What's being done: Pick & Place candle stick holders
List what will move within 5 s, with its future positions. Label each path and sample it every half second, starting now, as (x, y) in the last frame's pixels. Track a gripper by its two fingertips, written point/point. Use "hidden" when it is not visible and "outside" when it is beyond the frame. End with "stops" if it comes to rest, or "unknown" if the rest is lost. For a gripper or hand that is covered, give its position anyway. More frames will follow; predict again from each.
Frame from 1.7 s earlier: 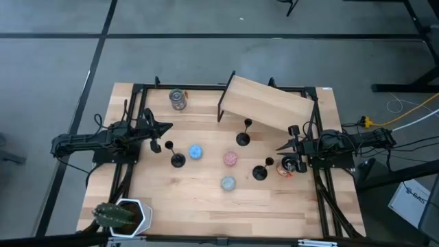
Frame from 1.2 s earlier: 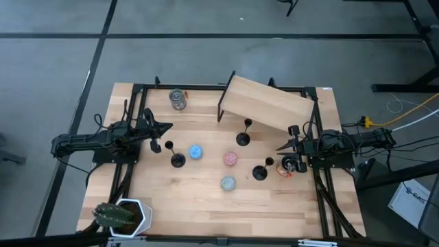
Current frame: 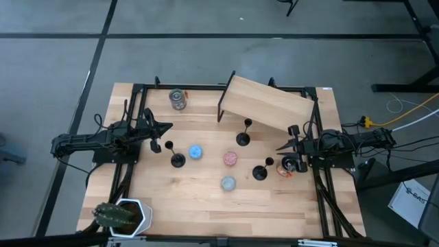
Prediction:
black candlestick holder: (263, 169) (263, 169) (263, 169) (263, 169) (263, 169) (263, 169) (263, 169) (263, 169) (263, 170) (263, 164) (268, 148)
robot's right gripper: (277, 153)/(277, 150) (285, 154)/(284, 150) (286, 157)/(285, 154) (288, 158)/(284, 149) (277, 162)/(273, 152) (271, 166)/(268, 156) (268, 170)/(264, 160) (264, 170)/(262, 164) (264, 169)/(264, 168) (265, 164)/(264, 164) (269, 146)/(269, 145)

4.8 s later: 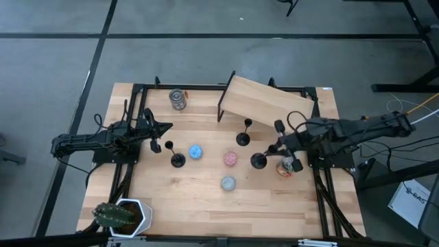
black candlestick holder: (263, 157) (275, 135) (288, 122) (302, 110) (315, 97) (307, 96) stops
robot's right gripper: (265, 155)/(265, 154) (278, 132)/(278, 131) (289, 101)/(289, 100) (294, 98)/(295, 97) (306, 89)/(307, 88) (302, 86)/(303, 86) (309, 87)/(310, 87) (308, 87)/(309, 87) (305, 87)/(307, 86) (306, 89)/(315, 86) (306, 106)/(314, 102)

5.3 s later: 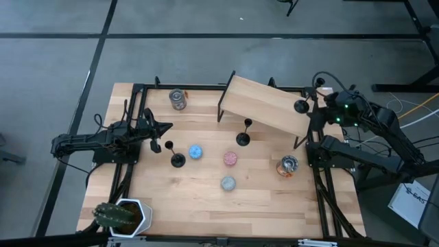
black candlestick holder: (244, 134) (244, 134) (244, 134) (244, 134) (244, 134) (244, 134) (245, 134) (250, 138) (254, 141) (265, 139) (284, 129)
robot's right gripper: (306, 114)/(313, 110) (300, 117)/(305, 112) (278, 124)/(280, 117) (257, 136)/(257, 127) (250, 133)/(250, 124) (244, 132)/(245, 123) (244, 131)/(244, 125) (244, 129)/(244, 128) (246, 135)/(246, 134) (264, 133)/(263, 132) (290, 122)/(290, 121)

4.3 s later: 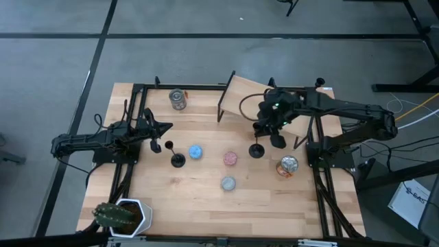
black candlestick holder: (257, 143) (277, 133) (296, 123) (306, 117) (308, 114) (308, 111) (307, 111) stops
robot's right gripper: (255, 136)/(255, 135) (280, 126)/(279, 125) (304, 117)/(304, 116) (312, 110)/(312, 109) (313, 106)/(314, 106) (315, 102)/(316, 101) (309, 107)/(309, 107) stops

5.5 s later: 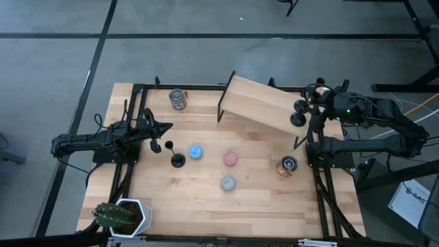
robot's right gripper: (305, 108)/(310, 102) (308, 120)/(316, 111) (309, 134)/(315, 127) (309, 138)/(313, 131) (308, 139)/(312, 132) (306, 138)/(309, 129) (291, 146)/(291, 137) (275, 164)/(270, 154) (278, 171)/(272, 159) (289, 185)/(281, 173) (289, 184)/(282, 172)

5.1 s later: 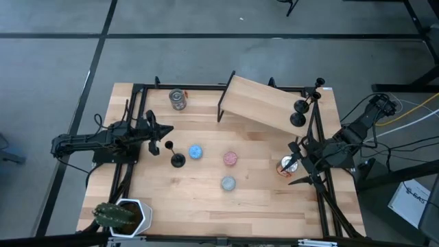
robot's left gripper: (174, 128)/(174, 129) (172, 124)/(172, 125) (171, 130)/(171, 132) (175, 138)/(173, 143) (175, 139)/(173, 145) (175, 139)/(174, 142) (167, 137)/(167, 137) (171, 152)/(171, 152) (175, 150)/(174, 152) (174, 149)/(174, 153) (172, 153)/(171, 155)

